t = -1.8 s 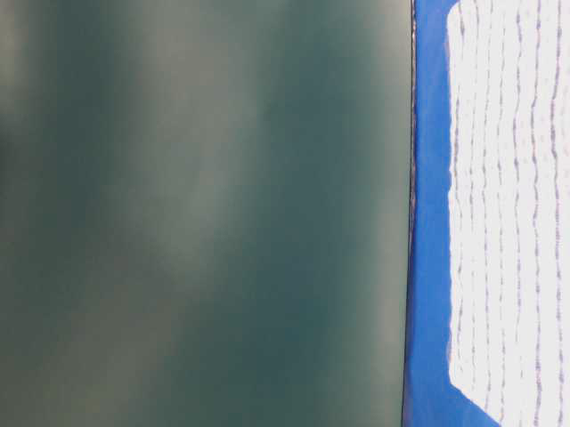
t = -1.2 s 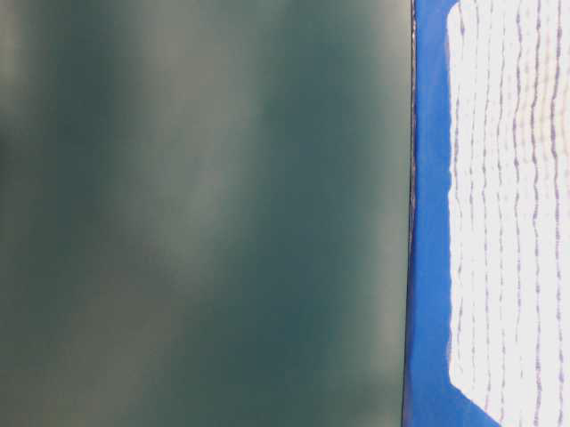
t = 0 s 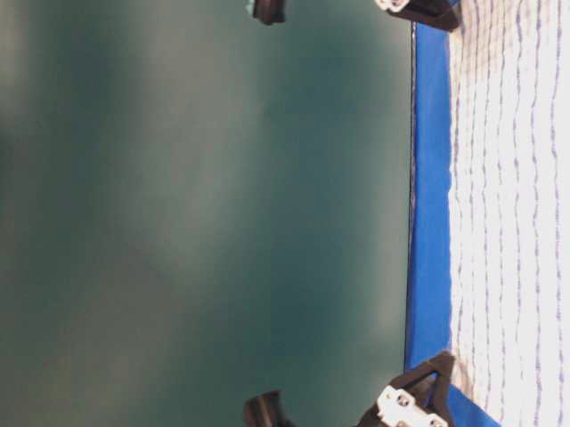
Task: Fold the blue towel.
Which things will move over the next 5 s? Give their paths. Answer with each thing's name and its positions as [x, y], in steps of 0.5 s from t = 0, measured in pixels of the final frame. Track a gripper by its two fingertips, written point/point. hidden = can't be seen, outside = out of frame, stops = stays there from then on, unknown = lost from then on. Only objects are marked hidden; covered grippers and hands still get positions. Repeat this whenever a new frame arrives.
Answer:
white towel with blue stripes: [511, 208] [511, 208] [506, 207] [496, 205] [494, 208] [508, 212] [530, 213] [540, 213] stops
robot's left gripper: [420, 374]/[444, 351] [449, 365]/[452, 362] [449, 364]/[452, 362] [410, 360]/[412, 357] [403, 373]/[405, 371] [408, 417]/[411, 418] outside outside outside [427, 417]/outside [456, 399]/[484, 400]
robot's right gripper: [451, 37]/[434, 10] [450, 31]/[442, 20] [442, 33]/[435, 22] [403, 27]/[398, 16] outside outside outside outside outside outside outside

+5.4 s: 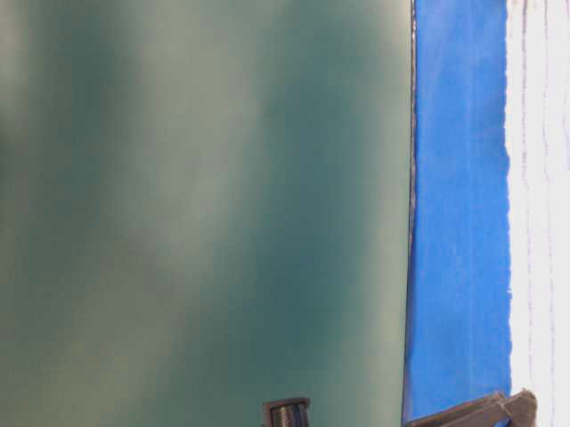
white towel with blue stripes: [540, 213] [514, 214] [487, 215] [460, 215] [443, 215] [431, 234] [432, 177] [441, 90] [459, 40] [490, 86] [508, 141]
robot's left gripper: [502, 400]/[536, 401] [520, 410]/[526, 410] [510, 410]/[514, 410] [364, 397]/[367, 398] [332, 395]/[334, 397] [340, 322]/[342, 325] [349, 179]/[352, 180] [370, 34]/[374, 30] outside outside outside
robot's right gripper: outside outside outside outside outside [311, 76]/[307, 65] [291, 167]/[286, 155] [298, 172]/[292, 160] [317, 125]/[311, 114] [361, 170]/[354, 158] [369, 216]/[361, 203]

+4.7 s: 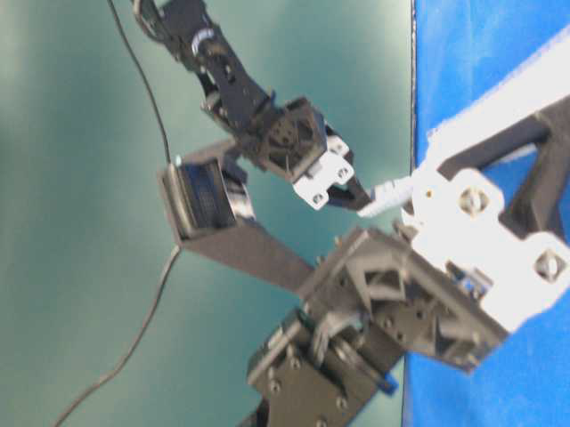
white towel with blue stripes: [508, 138] [508, 143] [508, 165] [506, 171] [506, 171] [506, 171] [506, 171] [506, 171] [504, 171] stops
robot's left gripper: outside outside outside [362, 259]/[373, 265] [255, 339]/[260, 342] [261, 345]/[266, 345] [259, 312]/[268, 301] [349, 252]/[367, 220] [414, 233]/[432, 202] [435, 217]/[438, 213] [422, 220]/[425, 216]
robot's right gripper: [363, 216]/[355, 204] [370, 214]/[362, 202] [377, 212]/[357, 187] [306, 167]/[292, 145] [258, 75]/[254, 64] [256, 58]/[256, 54] [278, 79]/[276, 64] [382, 132]/[371, 103] [435, 146]/[420, 115] [443, 140]/[437, 129] [435, 140]/[429, 129]

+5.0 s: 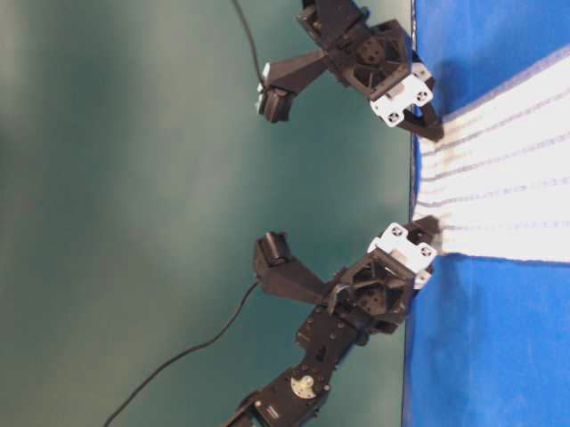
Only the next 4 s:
white towel with blue stripes: [501, 171] [480, 168] [479, 162] [496, 155] [525, 143] [535, 145] [535, 152] stops
robot's left gripper: [422, 220]/[425, 216] [366, 210]/[369, 206] [378, 205]/[382, 202] [431, 203]/[436, 202] [505, 210]/[513, 211] [565, 218]/outside [516, 224]/[559, 228] [321, 346]/[337, 374] outside
robot's right gripper: [435, 140]/[430, 129] [385, 129]/[381, 117] [389, 109]/[384, 101] [448, 78]/[439, 78] [513, 37]/[499, 45] outside/[565, 41] outside/[551, 59] outside/[334, 20] outside

